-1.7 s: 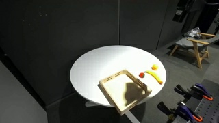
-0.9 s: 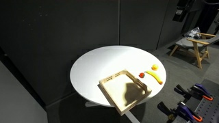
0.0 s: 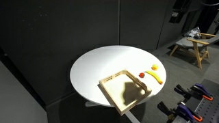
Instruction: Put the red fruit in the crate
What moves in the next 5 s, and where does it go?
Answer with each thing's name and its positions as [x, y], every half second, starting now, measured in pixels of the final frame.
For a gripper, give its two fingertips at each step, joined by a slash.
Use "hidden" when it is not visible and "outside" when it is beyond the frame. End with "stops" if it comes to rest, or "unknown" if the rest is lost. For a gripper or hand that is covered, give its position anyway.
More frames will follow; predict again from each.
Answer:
gripper: [177, 24]/[172, 24] [172, 27]/[164, 29] [173, 33]/[164, 36] [169, 37]/[160, 40] [169, 43]/[161, 46] [169, 43]/[161, 46] [169, 43]/[161, 46] [169, 45]/[161, 48] [170, 48]/[162, 51] [168, 51]/[160, 54] [164, 55]/[157, 59]

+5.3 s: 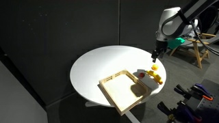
gripper: [161, 58]/[154, 62] [158, 62]/[151, 66] [156, 64]/[150, 68] [155, 64]/[149, 68] [155, 64]/[149, 68] [154, 66]/[148, 70] [152, 66]/[147, 71] [149, 67]/[145, 72] [148, 68]/[143, 73] [146, 69]/[142, 74] [146, 70]/[141, 75]

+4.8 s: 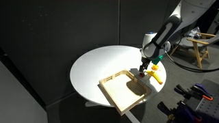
red strawberry: [142, 75] [142, 75] [142, 75] [142, 75] [142, 74] [142, 72] [141, 69] [140, 68] [137, 72] [135, 74] [135, 75]
gripper: [146, 70]/[141, 74] [146, 70]/[141, 75] [145, 70]/[141, 75] [145, 71]/[141, 75] [144, 73]/[142, 75] [143, 70]/[141, 73] [144, 66]/[141, 68] [142, 66]/[140, 68] [139, 69]/[137, 72] [137, 72]/[135, 75] [137, 72]/[135, 75]

